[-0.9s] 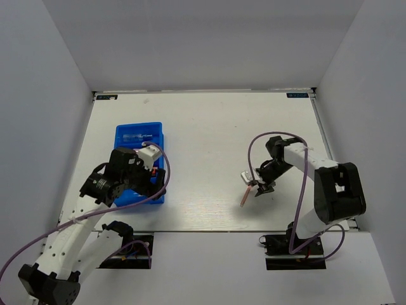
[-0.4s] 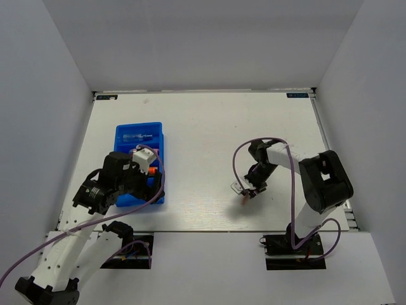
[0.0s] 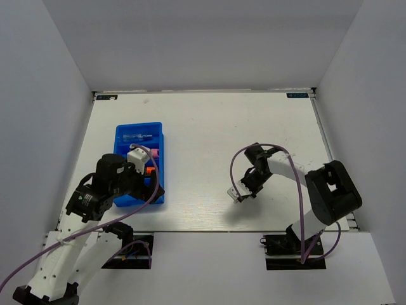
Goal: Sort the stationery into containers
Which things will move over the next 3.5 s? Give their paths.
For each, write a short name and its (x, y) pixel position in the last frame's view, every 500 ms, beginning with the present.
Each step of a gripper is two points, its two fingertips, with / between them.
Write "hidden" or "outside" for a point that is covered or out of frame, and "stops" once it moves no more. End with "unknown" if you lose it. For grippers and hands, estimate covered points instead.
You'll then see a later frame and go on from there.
pink-orange pen: hidden (180, 168) (168, 169) (151, 181) hidden (145, 193) (145, 193) hidden
robot's left gripper: (146, 182)/(164, 191) (143, 174)/(162, 181) (131, 159)/(152, 165) (139, 156)/(158, 166) (141, 157)/(159, 167) (142, 158)/(160, 168) (142, 157)/(160, 167) (156, 156)/(172, 165)
robot's right gripper: (243, 195)/(243, 195) (199, 166)/(199, 166) (160, 169)/(160, 169) (142, 178)/(142, 178) (139, 180)/(139, 180) (135, 185)/(137, 178) (138, 181)/(138, 181) (187, 127)/(202, 117)

